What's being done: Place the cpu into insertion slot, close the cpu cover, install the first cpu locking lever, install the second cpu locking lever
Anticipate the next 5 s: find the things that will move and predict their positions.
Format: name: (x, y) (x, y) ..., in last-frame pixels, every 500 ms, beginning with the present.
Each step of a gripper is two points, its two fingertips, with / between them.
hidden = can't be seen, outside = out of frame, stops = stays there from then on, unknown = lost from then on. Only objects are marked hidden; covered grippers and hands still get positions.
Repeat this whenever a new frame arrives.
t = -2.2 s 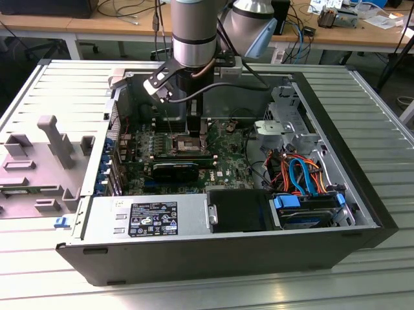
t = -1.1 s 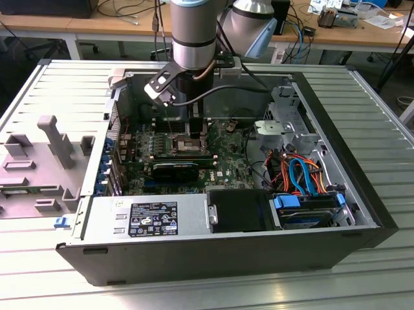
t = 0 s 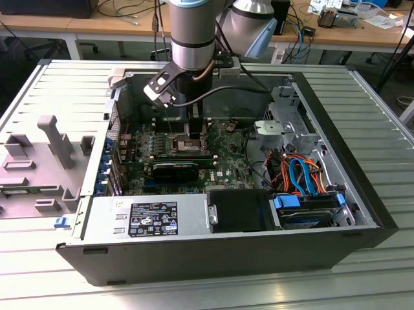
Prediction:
silver square CPU: (195, 130) (194, 131) (194, 131) (194, 131) (193, 132) (193, 133) (192, 134) (191, 136) (191, 137) stops
gripper: (194, 137)/(193, 124) (194, 138)/(192, 125) (193, 138)/(192, 125) (193, 138)/(192, 125) (193, 139)/(191, 126) (192, 140)/(191, 127) (191, 141)/(190, 128) (191, 143)/(190, 130) (191, 144)/(190, 131) stops

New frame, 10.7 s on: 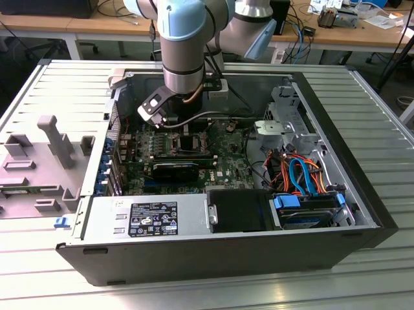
gripper: (187, 152)/(186, 138) (187, 152)/(186, 136) (187, 147)/(186, 132) (186, 142)/(186, 142) (186, 137)/(186, 137) (186, 135)/(186, 135) (186, 133)/(186, 133) (186, 130)/(186, 129) (187, 125)/(187, 125) (187, 120)/(187, 120) (187, 119)/(187, 119)

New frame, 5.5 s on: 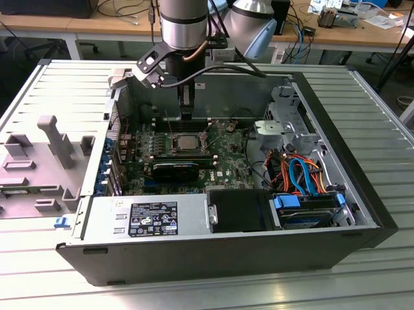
gripper: (187, 119)/(187, 119) (187, 119)/(187, 119) (193, 119)/(193, 119) (202, 119)/(202, 119) (213, 119)/(213, 119) (220, 120)/(220, 120) (223, 121)/(223, 121) (225, 121)/(225, 121) (227, 123)/(227, 123) (228, 126)/(228, 126) (228, 128)/(228, 128)

